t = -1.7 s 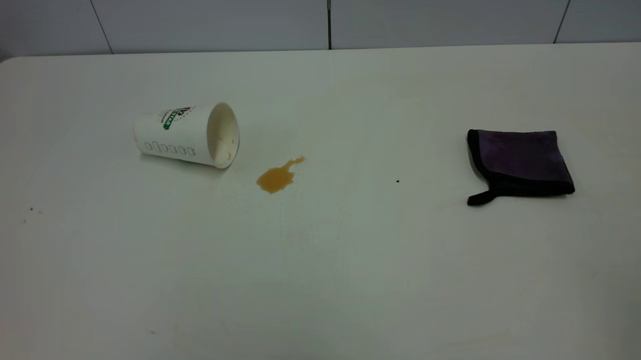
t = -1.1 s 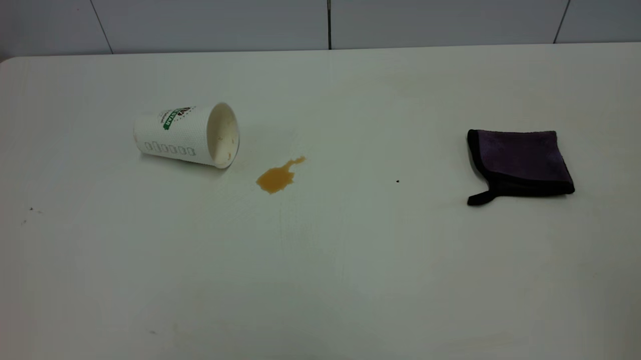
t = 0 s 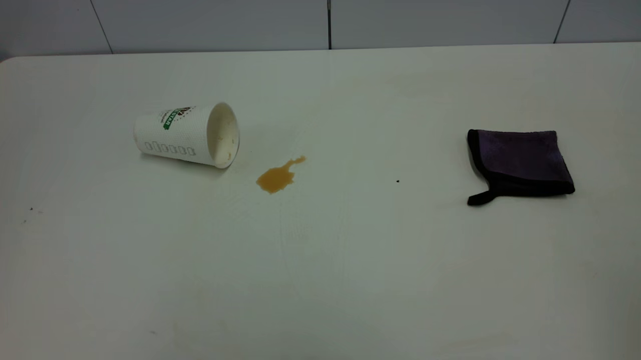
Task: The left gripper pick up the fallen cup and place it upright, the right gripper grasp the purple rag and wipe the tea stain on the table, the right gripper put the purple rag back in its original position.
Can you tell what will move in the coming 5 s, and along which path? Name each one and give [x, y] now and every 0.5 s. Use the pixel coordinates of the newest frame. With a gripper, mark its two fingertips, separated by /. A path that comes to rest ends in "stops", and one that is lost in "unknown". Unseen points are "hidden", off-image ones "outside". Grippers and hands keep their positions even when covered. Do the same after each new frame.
white paper coffee cup: [188, 135] [188, 135] [188, 135] [188, 135] [188, 135] [177, 132] [169, 103] [181, 99] [193, 96] [193, 100] [188, 108]
robot's left gripper: outside outside outside [185, 55]/[219, 92] [198, 88]/[225, 123] [186, 91]/[199, 106] [179, 45]/[179, 45] [179, 8]/[179, 8] [168, 45]/[168, 45] [166, 68]/[167, 68] [157, 72]/[179, 66]

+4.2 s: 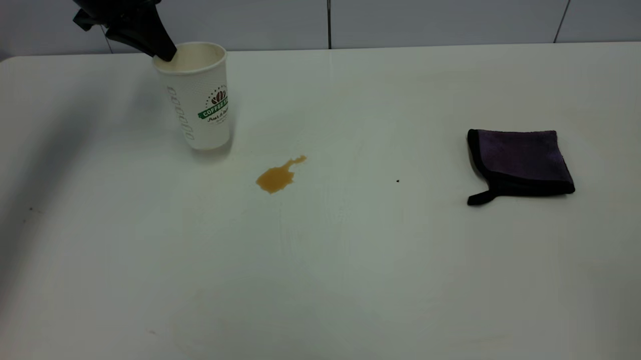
white paper coffee cup: [196, 95] [191, 103] [186, 111] stops
robot's left gripper: [167, 55]/[167, 55] [166, 70]/[169, 69] [150, 60]/[179, 53] outside outside outside outside outside outside outside outside

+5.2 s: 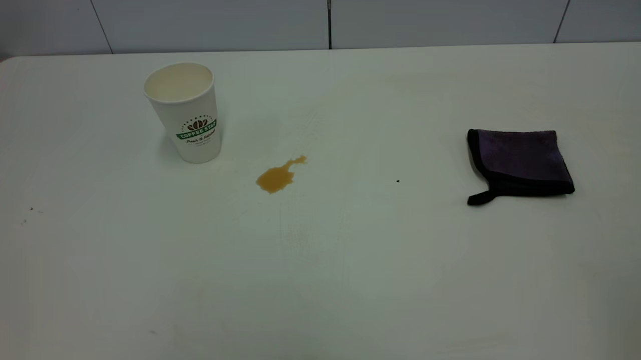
purple rag with black trim: [519, 164] [519, 164] [519, 164] [519, 164] [519, 164] [519, 164] [519, 164] [511, 165] [446, 175] [381, 187] [311, 208]
robot's right gripper: outside outside outside outside [614, 21]/outside [523, 100]/[572, 91] [499, 132]/[543, 124] [491, 145]/[532, 139] [445, 147]/[459, 143] [360, 162]/[367, 159] [271, 202]/[279, 198]

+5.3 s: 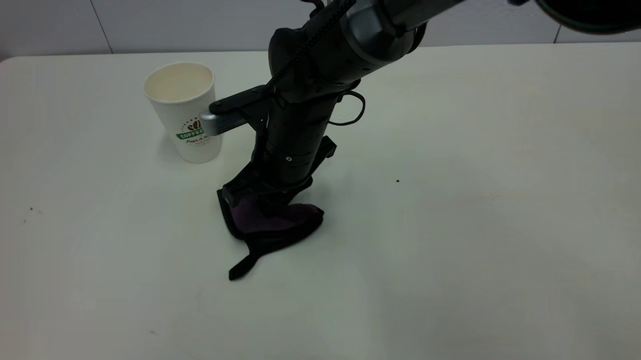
purple rag with black trim: [266, 221] [260, 186] [358, 147] [441, 147] [503, 153] stops
robot's right gripper: [246, 197]/[254, 193] [248, 162]/[255, 160] [354, 126]/[362, 125] [443, 132]/[451, 133] [485, 129]/[514, 128] [480, 70]/[525, 68] outside outside outside outside outside

